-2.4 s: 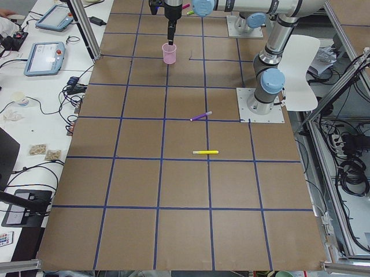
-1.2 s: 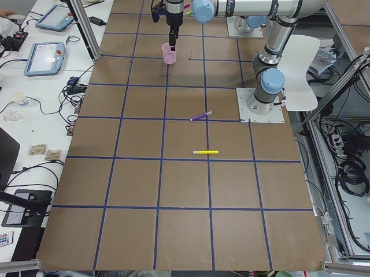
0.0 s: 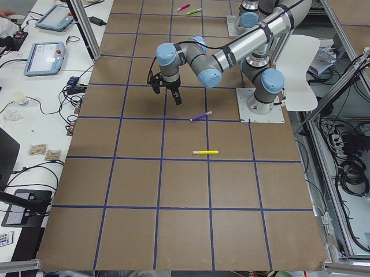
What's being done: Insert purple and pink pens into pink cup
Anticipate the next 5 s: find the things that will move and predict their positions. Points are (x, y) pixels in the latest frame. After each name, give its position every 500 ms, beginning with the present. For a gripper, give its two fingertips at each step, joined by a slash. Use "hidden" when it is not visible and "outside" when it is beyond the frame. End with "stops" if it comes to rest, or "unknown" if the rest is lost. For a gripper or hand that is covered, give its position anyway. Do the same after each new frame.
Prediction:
purple pen: (201, 116) (201, 116) (201, 116) (201, 116) (201, 116) (201, 116) (201, 116) (199, 115) (193, 113) (187, 107) (180, 94)
pink pen: (183, 8) (183, 8) (183, 8) (183, 8) (183, 8) (183, 8) (183, 8) (182, 6) (180, 2) (178, 0) hidden
robot's left gripper: (179, 104)/(174, 91) (190, 110)/(182, 98) (198, 120)/(190, 110) (200, 122)/(192, 112) (200, 123)/(193, 113) (199, 122)/(193, 114) (198, 121)/(194, 116) (196, 120)/(195, 118) (189, 118)/(187, 116) (183, 114)/(181, 112) (174, 99)/(173, 97)
robot's right gripper: outside outside outside outside (189, 2)/outside (189, 5)/(183, 2) (188, 7)/(184, 5) (187, 7)/(185, 6) (186, 4)/(185, 3) outside outside

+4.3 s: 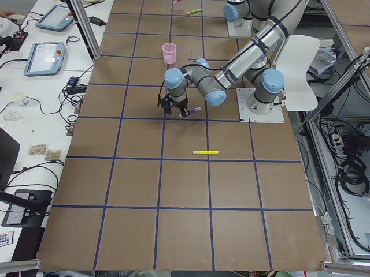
purple pen: (190, 112) (183, 99) (176, 88) (176, 88) (176, 88) (176, 88) (176, 88) (176, 87) (176, 86) (172, 72) (169, 59)
pink pen: (178, 0) hidden hidden hidden (167, 17) hidden hidden hidden hidden (171, 50) (171, 50)
robot's left gripper: (185, 115)/(184, 113) (178, 109)/(177, 106) (171, 90)/(170, 87) (171, 90)/(171, 87) (171, 90)/(171, 87) (171, 90)/(170, 87) (171, 90)/(170, 87) (170, 89)/(170, 86) (170, 87)/(170, 85) (168, 76)/(168, 74) (161, 51)/(161, 49)
robot's right gripper: outside outside outside outside (172, 7)/(171, 5) (179, 21)/(178, 20) (182, 33)/(181, 32) (180, 38)/(179, 37) (178, 36)/(174, 30) (169, 9)/(165, 2) outside

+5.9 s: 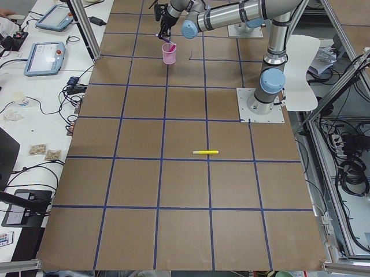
purple pen: (165, 40) (165, 42) (165, 44) (165, 46) (167, 48) (168, 51) (169, 52) stops
robot's left gripper: (160, 40)/(160, 37) (159, 42)/(159, 40) (160, 46)/(160, 44) (161, 46)/(160, 43) (162, 47)/(161, 45) (163, 50)/(162, 46) (163, 49)/(161, 40) (160, 48)/(159, 38) (168, 50)/(167, 39) (168, 45)/(168, 33) (170, 42)/(170, 31)

